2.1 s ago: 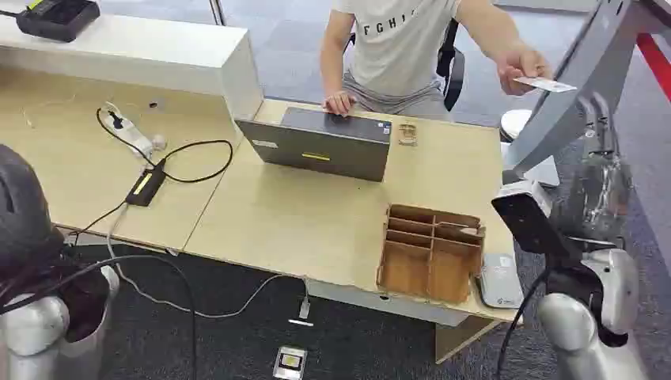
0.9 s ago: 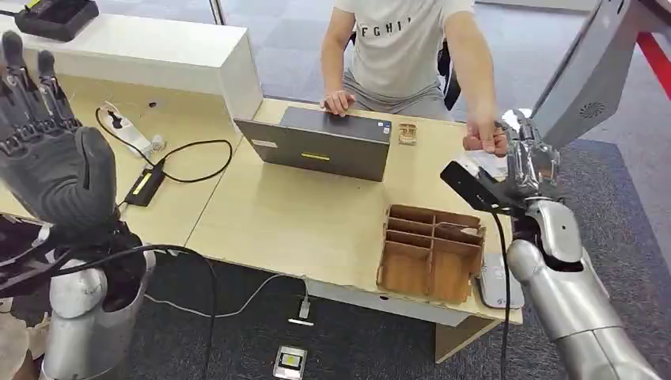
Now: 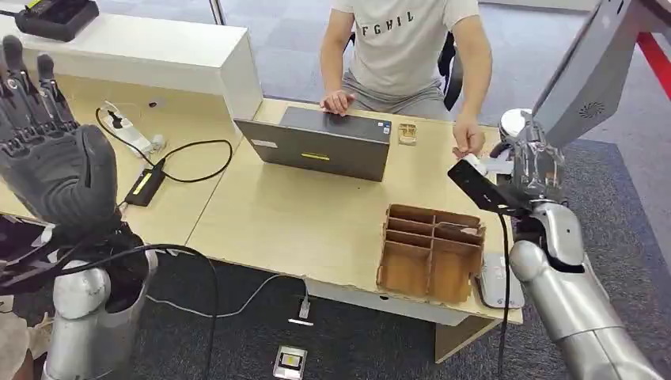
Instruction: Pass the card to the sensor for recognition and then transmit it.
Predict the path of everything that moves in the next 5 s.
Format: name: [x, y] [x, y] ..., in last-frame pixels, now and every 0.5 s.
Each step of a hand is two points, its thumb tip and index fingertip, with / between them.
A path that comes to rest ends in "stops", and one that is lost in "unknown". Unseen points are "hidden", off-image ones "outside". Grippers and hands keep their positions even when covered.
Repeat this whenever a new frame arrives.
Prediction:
white ID card: [499, 165] [527, 184] [545, 225] [563, 267] [559, 294] [539, 299] [532, 300] [529, 299] [526, 297] [526, 294] [537, 282]
left robot hand: [91, 131]/[45, 57] [86, 138]/[35, 67] [68, 146]/[20, 85] [49, 155]/[6, 103] [40, 156]/[0, 107] [40, 154]/[0, 104] [40, 150]/[0, 98] [45, 150]/[0, 91] [50, 149]/[1, 84] [55, 149]/[1, 78] [55, 149]/[1, 78]
right robot hand: [499, 169]/[492, 154] [526, 188]/[521, 173] [542, 229]/[535, 214] [559, 271]/[549, 255] [555, 297]/[544, 280] [537, 302]/[526, 286] [531, 303]/[522, 288] [529, 302]/[520, 287] [527, 300]/[518, 286] [527, 297]/[519, 282] [536, 286]/[527, 271]
human hand on the right: [462, 150]/[469, 154] [438, 140]/[445, 144] [436, 140]/[442, 145] stops

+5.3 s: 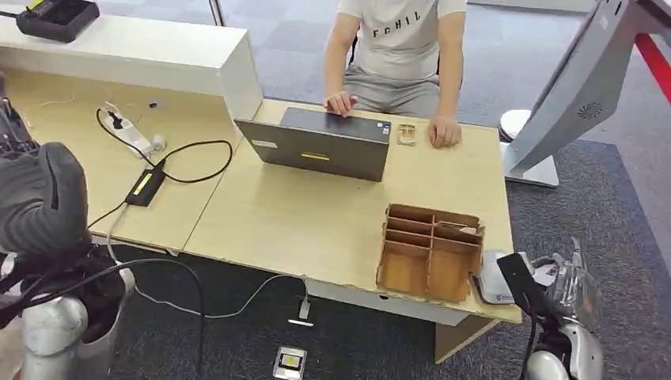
white ID card: [544, 275] [585, 192] [547, 115] [477, 117] [467, 126] [456, 133] [442, 122] [447, 96] [440, 115] [435, 130] [435, 133]
left robot hand: [55, 149]/[1, 78] [52, 146]/[1, 73] [65, 133]/[14, 56] [71, 128]/[25, 54] [76, 127]/[32, 55] [80, 126]/[37, 55] [81, 121]/[38, 53] [66, 132]/[21, 71] [41, 150]/[8, 105] [23, 157]/[0, 125] [29, 152]/[0, 112]
right robot hand: [542, 279]/[532, 265] [579, 195]/[568, 180] [545, 119]/[537, 103] [481, 124]/[473, 107] [471, 135]/[463, 120] [463, 145]/[460, 123] [472, 146]/[486, 87] [497, 136]/[512, 63] [489, 194]/[496, 125] [476, 234]/[474, 170] [460, 245]/[457, 187]
human hand on the right: [431, 140]/[438, 146] [431, 140]/[438, 146] [432, 136]/[438, 143] [433, 98]/[442, 107] [438, 110]/[449, 123] [441, 119]/[452, 135] [439, 114]/[446, 122] [444, 89]/[450, 97] [435, 104]/[441, 119] [429, 124]/[435, 139] [428, 138]/[435, 146]

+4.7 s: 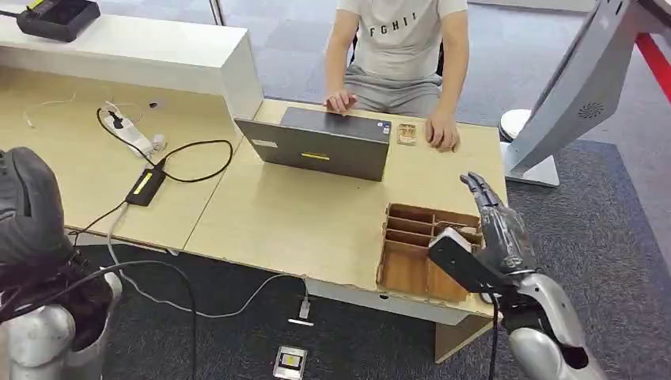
dark key card: [452, 229] [452, 229] [452, 229] [452, 229] [452, 229] [451, 229] [448, 230] [453, 225] [473, 215] [505, 213] [542, 232]
left robot hand: [21, 154]/[0, 124] [35, 150]/[0, 104] [54, 144]/[3, 76] [70, 139]/[19, 69] [78, 137]/[27, 67] [80, 135]/[31, 66] [81, 136]/[30, 65] [80, 138]/[27, 69] [77, 142]/[23, 75] [70, 148]/[14, 83] [53, 153]/[2, 97]
right robot hand: [468, 239]/[462, 177] [455, 248]/[454, 194] [450, 247]/[454, 204] [452, 238]/[459, 197] [454, 235]/[463, 194] [452, 235]/[454, 206] [448, 234]/[441, 221] [453, 229]/[445, 217] [476, 218]/[469, 205] [510, 215]/[502, 202] [545, 235]/[536, 222]

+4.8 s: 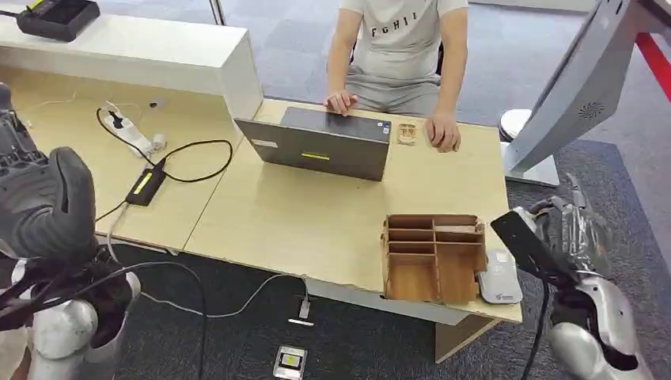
dark key card: [536, 219] [553, 251] [533, 279] [521, 295] [522, 293] [546, 262] [532, 181] [504, 123] [475, 121] [462, 128] [464, 124]
left robot hand: [63, 153]/[3, 88] [39, 153]/[0, 110] [40, 147]/[0, 100] [50, 143]/[0, 84] [61, 143]/[6, 77] [63, 143]/[7, 75] [65, 140]/[13, 69] [73, 135]/[26, 63] [84, 131]/[39, 59] [89, 130]/[47, 61] [92, 130]/[52, 64]
right robot hand: [540, 222]/[530, 209] [553, 255]/[544, 242] [536, 284]/[528, 271] [525, 299]/[516, 287] [526, 297]/[517, 285] [548, 265]/[539, 254] [537, 186]/[529, 175] [511, 130]/[504, 118] [481, 129]/[473, 117] [463, 141]/[457, 128] [468, 147]/[469, 122]
human hand on the right: [430, 138]/[435, 146] [431, 136]/[436, 146] [447, 109]/[456, 131] [452, 107]/[460, 133] [448, 115]/[453, 140] [445, 124]/[450, 144] [448, 119]/[455, 142] [455, 101]/[465, 125] [460, 91]/[473, 108] [462, 109]/[469, 120] [463, 110]/[469, 120]

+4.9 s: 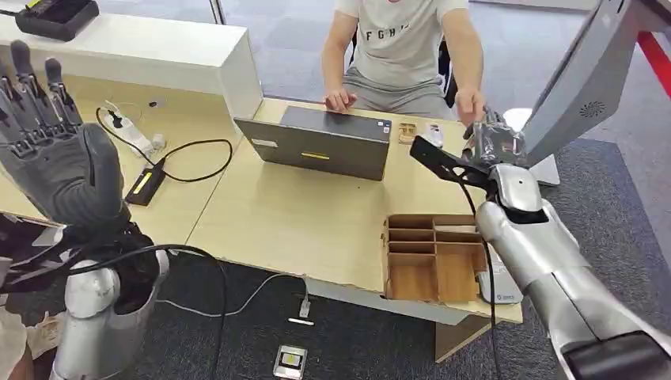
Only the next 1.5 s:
dark key card: [467, 130] [456, 99] [446, 111] [436, 124]
left robot hand: [92, 129]/[52, 63] [91, 133]/[50, 68] [70, 149]/[29, 101] [48, 165]/[8, 134]
right robot hand: [467, 150]/[465, 132] [473, 134]/[484, 82] [484, 182]/[529, 134] [495, 231]/[573, 186]
human hand on the right: [467, 113]/[473, 124] [450, 96]/[456, 103] [445, 110]/[451, 116] [439, 124]/[446, 129]

